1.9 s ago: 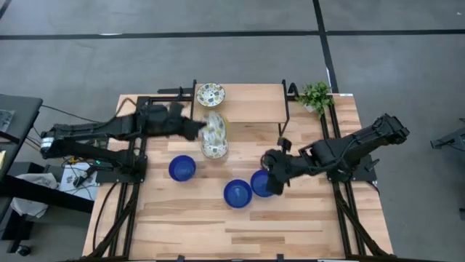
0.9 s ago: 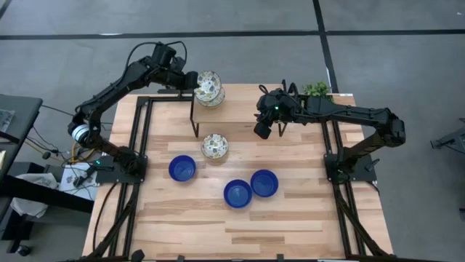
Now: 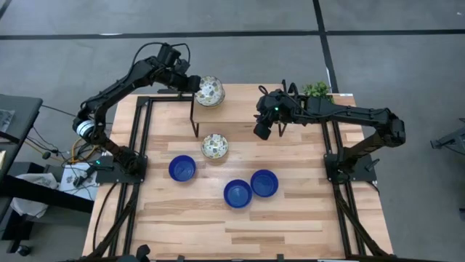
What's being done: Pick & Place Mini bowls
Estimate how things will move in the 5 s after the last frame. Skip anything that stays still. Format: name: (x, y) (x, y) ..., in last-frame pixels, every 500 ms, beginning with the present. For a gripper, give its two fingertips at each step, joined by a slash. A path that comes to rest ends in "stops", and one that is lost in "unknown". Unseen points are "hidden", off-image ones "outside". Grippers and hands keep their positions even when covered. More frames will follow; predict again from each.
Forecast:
robot's left gripper: (199, 90)/(200, 90) (198, 89)/(199, 90) (198, 89)/(199, 89) (197, 88)/(200, 88) (198, 85)/(200, 87) (196, 79)/(198, 83) (196, 69)/(199, 73) (196, 72)/(199, 75) (196, 67)/(199, 71) (202, 88)/(204, 92) (209, 126)/(210, 130)
robot's right gripper: (254, 116)/(257, 111) (253, 119)/(256, 115) (253, 120)/(256, 116) (252, 120)/(255, 115) (253, 120)/(255, 115) (253, 120)/(255, 115) (252, 119)/(254, 115) (252, 119)/(254, 114) (251, 118)/(254, 113) (246, 119)/(248, 114) (242, 137)/(243, 132)

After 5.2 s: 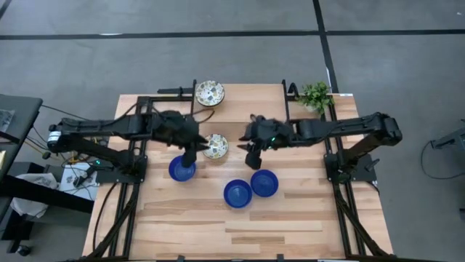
robot's left gripper: (209, 143)/(209, 148) (198, 149)/(199, 153) stops
robot's right gripper: (237, 147)/(239, 141) (234, 158)/(236, 153) (231, 165)/(232, 160) (224, 162)/(224, 157) (224, 160)/(223, 155) (225, 159)/(223, 155) (226, 160)/(224, 155) (225, 154)/(224, 150) stops

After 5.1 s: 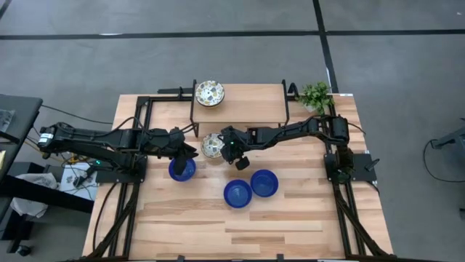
patterned mini bowl: (213, 146) (213, 145) (214, 143) (217, 146) (217, 154) stops
robot's left gripper: (197, 151)/(198, 154) (198, 151)/(199, 154) (198, 150)/(199, 154) (198, 150)/(199, 154) (200, 153)/(201, 157) (202, 153)/(203, 161) (204, 150)/(202, 159) (206, 154)/(203, 162) (210, 155)/(206, 163) (209, 159)/(207, 162) (208, 163)/(207, 164)
robot's right gripper: (225, 153)/(223, 149) (226, 153)/(223, 149) (225, 151)/(224, 151) (226, 156)/(226, 156) (230, 165)/(230, 165) (227, 164)/(227, 164) (228, 164)/(228, 164) (228, 164)/(228, 164) stops

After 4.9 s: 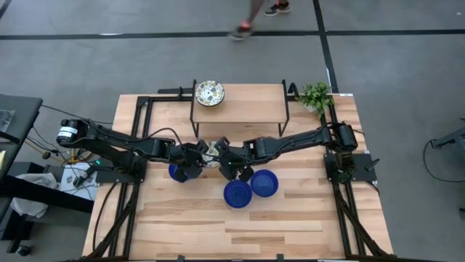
patterned mini bowl: (214, 154) (213, 154) (212, 151) (211, 151) (211, 149) (215, 142) (216, 120) (213, 90) (207, 82) (209, 88) (209, 90)
robot's left gripper: (208, 163)/(207, 164) (208, 163)/(208, 163) (207, 161)/(207, 162) (207, 162)/(206, 162) (206, 162)/(206, 162) (215, 155)/(214, 156) (216, 135)/(216, 136) (215, 103)/(215, 104) (209, 93)/(209, 94) (212, 101)/(212, 102) (211, 103)/(211, 104)
robot's right gripper: (224, 163)/(224, 163) (225, 164)/(223, 161) (228, 159)/(224, 153) (232, 153)/(230, 148) (242, 150)/(241, 144) (249, 136)/(250, 129) (259, 143)/(260, 137) (259, 135)/(260, 129) (261, 118)/(264, 113) (263, 120)/(265, 115) (262, 122)/(265, 118)

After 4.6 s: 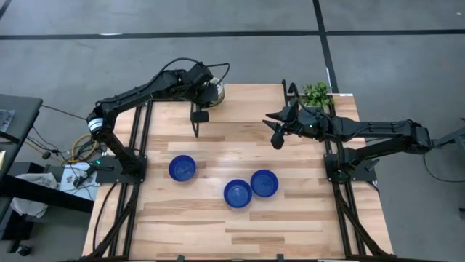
robot's left gripper: (211, 102)/(211, 103) (211, 103)/(211, 104) (210, 100)/(210, 105) (209, 99)/(209, 104) (206, 96)/(207, 101) (199, 100)/(200, 105) (202, 129)/(203, 133) (206, 134)/(208, 138) (217, 162)/(217, 167) (223, 193)/(223, 197) (227, 195)/(228, 200)
robot's right gripper: (263, 120)/(265, 116) (262, 122)/(265, 118) (262, 123)/(265, 118) (262, 123)/(265, 118) (262, 123)/(265, 118) (261, 130)/(262, 125) (258, 123)/(260, 117) (281, 137)/(282, 131) (270, 169)/(271, 164) (264, 186)/(266, 182) (270, 175)/(272, 170)

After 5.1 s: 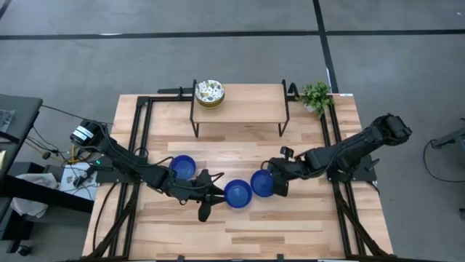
blue mini bowl: (264, 183) (264, 183) (264, 184) (263, 185) (263, 186) (262, 187) (263, 187) (264, 186) (262, 178) (257, 160) (249, 126)
robot's left gripper: (227, 195)/(228, 200) (214, 189)/(214, 194) (204, 184)/(203, 189) stops
robot's right gripper: (270, 175)/(271, 170) (269, 171)/(270, 166) (267, 175)/(268, 170) (268, 181)/(270, 176) (266, 180)/(268, 175) (267, 179)/(269, 175) (267, 177)/(268, 175) (268, 175)/(268, 175) (269, 169)/(269, 169) (260, 149)/(260, 149) (260, 107)/(260, 107)

